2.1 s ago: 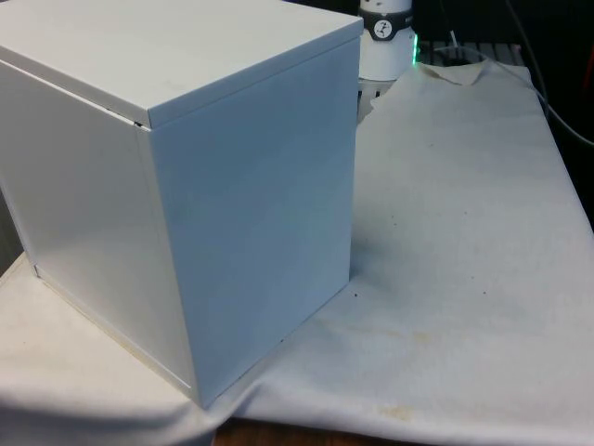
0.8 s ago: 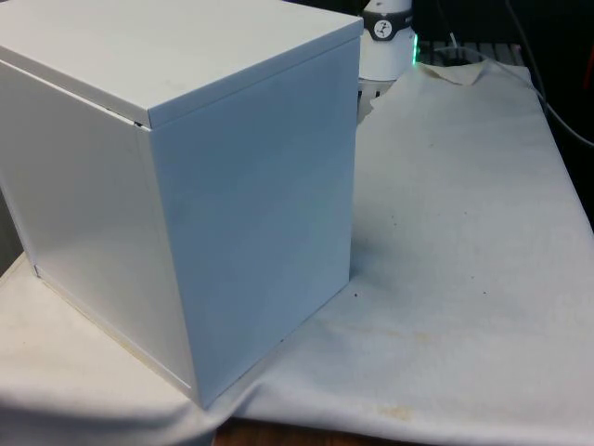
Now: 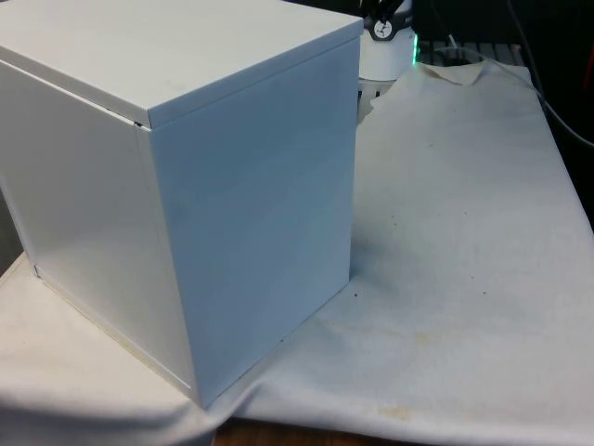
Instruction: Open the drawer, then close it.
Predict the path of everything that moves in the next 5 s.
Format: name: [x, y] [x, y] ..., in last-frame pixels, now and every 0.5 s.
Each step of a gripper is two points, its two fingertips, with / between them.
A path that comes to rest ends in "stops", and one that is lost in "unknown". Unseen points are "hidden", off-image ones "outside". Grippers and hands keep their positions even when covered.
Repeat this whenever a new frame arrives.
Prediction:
robot gripper: [379, 28]/[353, 20] [362, 39]/[332, 26] [340, 45]/[310, 30] [323, 45]/[295, 32] [313, 48]/[287, 37] [306, 52]/[288, 44] [294, 49]/[288, 45] [292, 46]/[287, 44] [294, 45]/[289, 43] [300, 40]/[295, 38] [312, 34]/[307, 32]

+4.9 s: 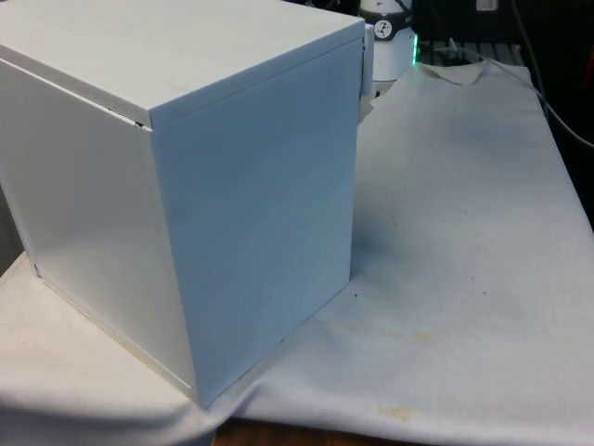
white drawer: [250, 59] [269, 50] [287, 46] [300, 44] [313, 42] [322, 38] [325, 36] [320, 45] [320, 54] [321, 61] [321, 61]
robot gripper: [308, 35]/[303, 33] [325, 27]/[320, 25] [339, 25]/[335, 23] [351, 25]/[346, 23] [361, 25]/[357, 23] [368, 21]/[364, 19] [372, 19]/[365, 16] [373, 29]/[356, 24] [380, 41]/[353, 32] [384, 51]/[349, 40] [375, 53]/[340, 42]

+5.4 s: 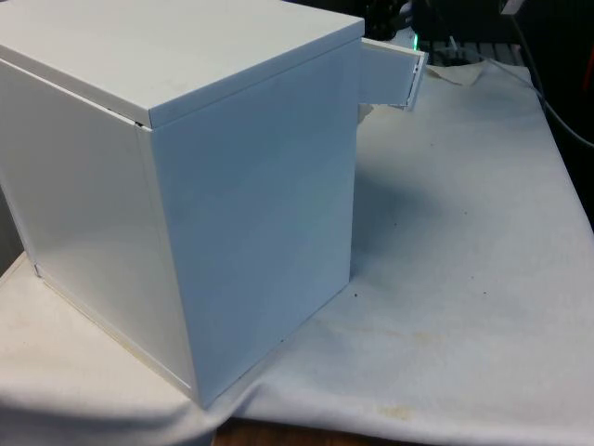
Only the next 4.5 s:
white drawer: [321, 61] [314, 59] [294, 51] [272, 50] [248, 58] hidden hidden hidden hidden hidden
robot gripper: [369, 52]/[334, 41] [356, 45]/[322, 34] [345, 30]/[313, 19] [332, 20]/[300, 11] [312, 23]/[281, 14] outside outside outside outside outside

